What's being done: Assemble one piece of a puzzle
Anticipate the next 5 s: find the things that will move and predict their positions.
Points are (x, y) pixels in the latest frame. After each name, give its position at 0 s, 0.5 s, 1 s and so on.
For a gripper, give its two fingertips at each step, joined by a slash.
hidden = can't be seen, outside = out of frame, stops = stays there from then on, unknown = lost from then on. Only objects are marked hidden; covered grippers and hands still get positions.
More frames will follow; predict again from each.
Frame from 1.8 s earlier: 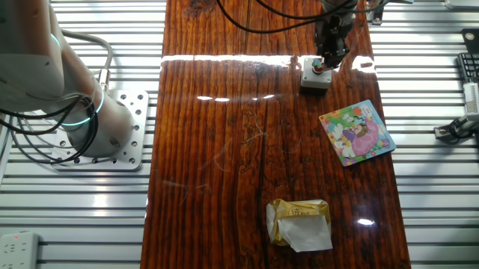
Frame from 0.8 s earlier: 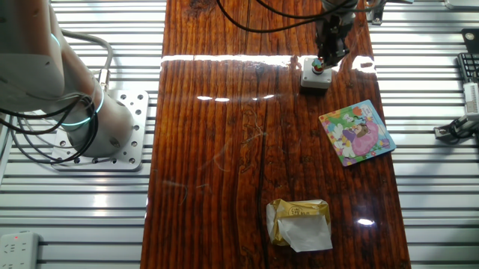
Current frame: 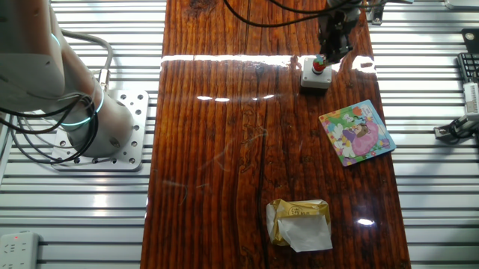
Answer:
small green puzzle piece: (320, 61) (323, 67) (330, 79) (332, 90) (331, 95) (331, 96) (331, 96) (331, 96) (331, 96) (337, 97) (348, 100)
gripper: (324, 55)/(327, 64) (328, 63)/(332, 72) (335, 76)/(340, 85) (336, 86)/(340, 95) (335, 90)/(340, 99) (336, 90)/(340, 99) (335, 91)/(340, 99) (335, 91)/(339, 99) (336, 91)/(340, 100) (342, 92)/(346, 101) (353, 96)/(358, 105)

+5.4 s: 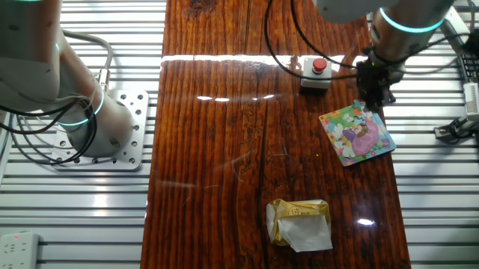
small green puzzle piece: (359, 105) (366, 114) (369, 117) (370, 118) (370, 118) (370, 118) (369, 118) (366, 118) (361, 118) (357, 118) (355, 118)
gripper: (362, 101)/(367, 110) (369, 109)/(372, 118) (372, 112)/(375, 122) (376, 114)/(378, 124) (376, 115)/(377, 124) (377, 115)/(377, 124) (376, 115)/(375, 125) (375, 116)/(375, 126) (368, 116)/(367, 125) (364, 116)/(363, 125) (362, 116)/(361, 125)

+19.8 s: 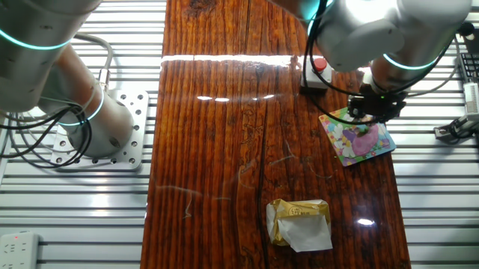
gripper: (358, 121)/(368, 124) (358, 122)/(368, 123) (358, 122)/(368, 122) (358, 120)/(368, 118) (357, 119)/(366, 117) stops

